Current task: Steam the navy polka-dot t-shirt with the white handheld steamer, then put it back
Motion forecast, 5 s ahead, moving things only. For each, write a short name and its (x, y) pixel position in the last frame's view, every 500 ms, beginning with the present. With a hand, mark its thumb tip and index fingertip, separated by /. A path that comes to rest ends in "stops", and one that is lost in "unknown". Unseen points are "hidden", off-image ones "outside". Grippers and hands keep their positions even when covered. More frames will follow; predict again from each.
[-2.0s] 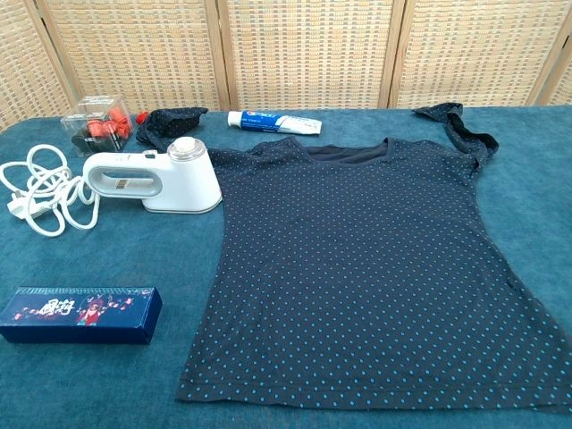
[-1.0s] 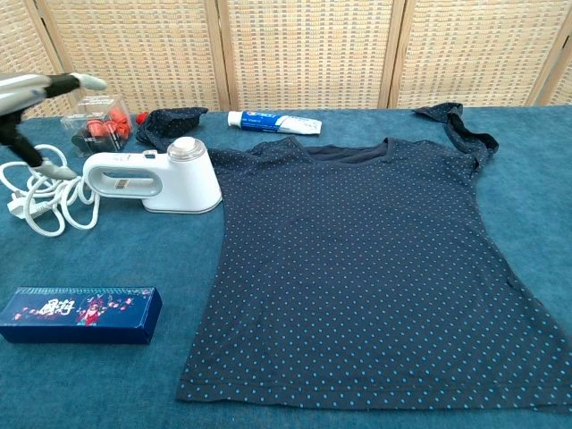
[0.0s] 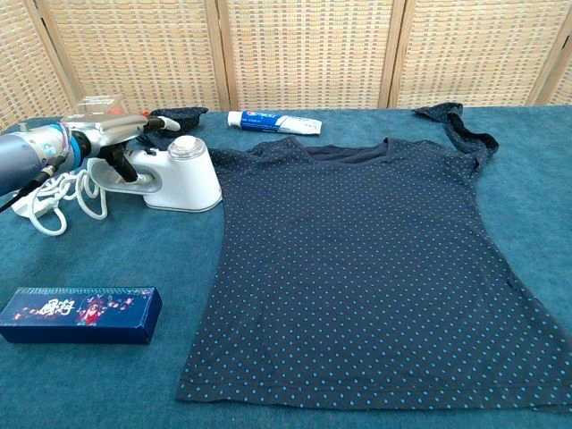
white handheld steamer: (164, 174) (171, 173) (170, 163) (164, 149) (206, 124) (321, 172) (363, 228) (367, 242) (329, 232) (295, 226) (329, 256)
five-fingered robot hand: (152, 179)/(179, 128) (156, 173)/(184, 127) (156, 160)/(168, 137) (144, 150)/(159, 123) (183, 128)/(200, 95) (296, 170)/(321, 138) (338, 220)/(360, 193) (342, 233)/(364, 209) (305, 221)/(329, 199) (272, 214)/(295, 193) (299, 239)/(329, 217)

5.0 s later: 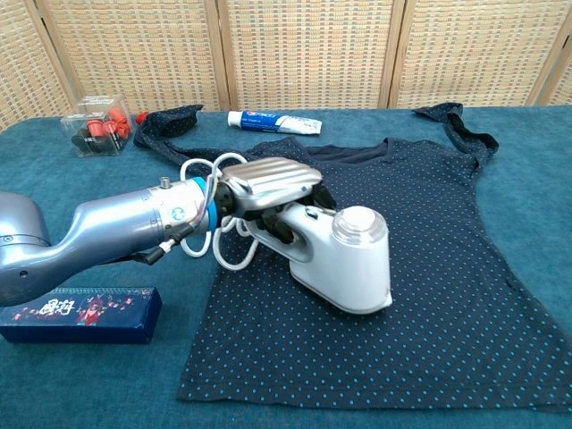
white handheld steamer: (329, 256) (348, 285) (321, 273) (289, 258) (297, 304) (300, 314) (275, 281) (264, 265) (295, 263) (304, 236) (303, 247)
five-fingered robot hand: (299, 239)/(329, 217) (319, 262)/(350, 243) (293, 252)/(325, 233) (261, 241)/(294, 222) (267, 277)/(304, 261) (271, 284)/(309, 270) (250, 258)/(284, 241) (240, 246)/(273, 228) (269, 241)/(302, 222) (281, 220)/(308, 200) (278, 233)/(306, 213)

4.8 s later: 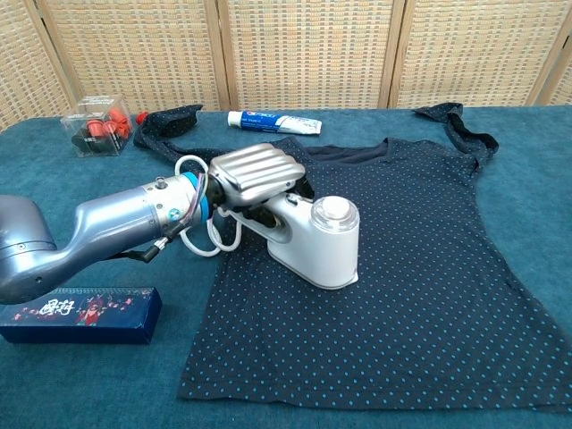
white handheld steamer: (304, 237) (301, 263) (296, 276) (277, 269) (273, 278) (287, 309) (269, 305) (232, 256) (141, 200) (98, 162) (119, 170)
five-fingered robot hand: (282, 223)/(307, 203) (273, 248)/(305, 228) (268, 255)/(301, 238) (250, 248)/(283, 231) (245, 255)/(279, 240) (256, 281)/(294, 268) (238, 278)/(275, 264) (200, 239)/(235, 221) (114, 191)/(140, 169) (75, 162)/(92, 137) (98, 172)/(112, 147)

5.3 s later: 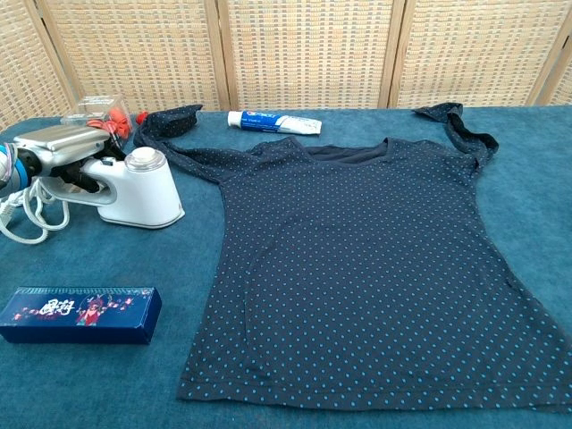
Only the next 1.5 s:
white handheld steamer: (124, 188) (112, 194) (117, 210) (117, 210)
five-fingered robot hand: (105, 188)/(120, 164) (85, 193)/(111, 155) (56, 198)/(98, 117) (0, 143)/(13, 64)

